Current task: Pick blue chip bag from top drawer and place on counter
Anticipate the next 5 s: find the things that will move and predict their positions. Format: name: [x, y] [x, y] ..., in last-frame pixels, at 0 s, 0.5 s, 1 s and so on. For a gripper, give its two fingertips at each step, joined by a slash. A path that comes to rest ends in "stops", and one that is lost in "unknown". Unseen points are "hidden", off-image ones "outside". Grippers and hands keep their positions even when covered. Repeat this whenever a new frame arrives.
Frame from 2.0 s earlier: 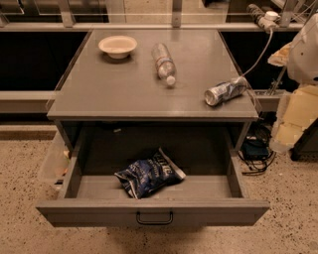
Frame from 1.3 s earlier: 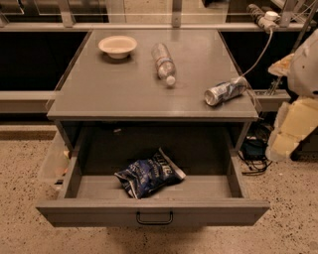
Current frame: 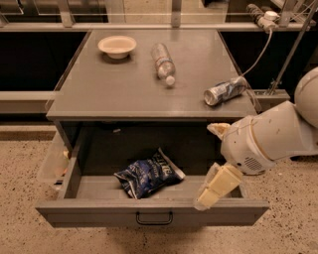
robot gripper: [199, 207]/[208, 127] [179, 210]/[192, 136] [160, 204]/[177, 137] [155, 200]/[176, 135] [150, 196]/[176, 133] [144, 192]/[173, 131] [138, 189]/[167, 131] [133, 189]/[163, 135] [130, 191]/[160, 140] [128, 193]/[158, 145] [129, 196]/[159, 151]

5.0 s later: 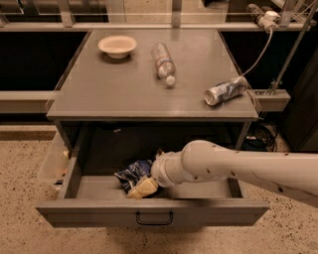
blue chip bag: [150, 174] [147, 175] [142, 176] [141, 176] [141, 169] [143, 156] [150, 137] [146, 127] [140, 103] [134, 79] [131, 72]
robot gripper: [129, 196]/[159, 151] [129, 193]/[156, 155] [130, 187]/[150, 160] [130, 185]/[149, 160] [134, 178]/[150, 154] [141, 166]/[155, 140] [150, 147]/[163, 119] [146, 136]/[158, 108] [140, 112]/[150, 83] [134, 88]/[142, 58] [130, 80]/[138, 52]

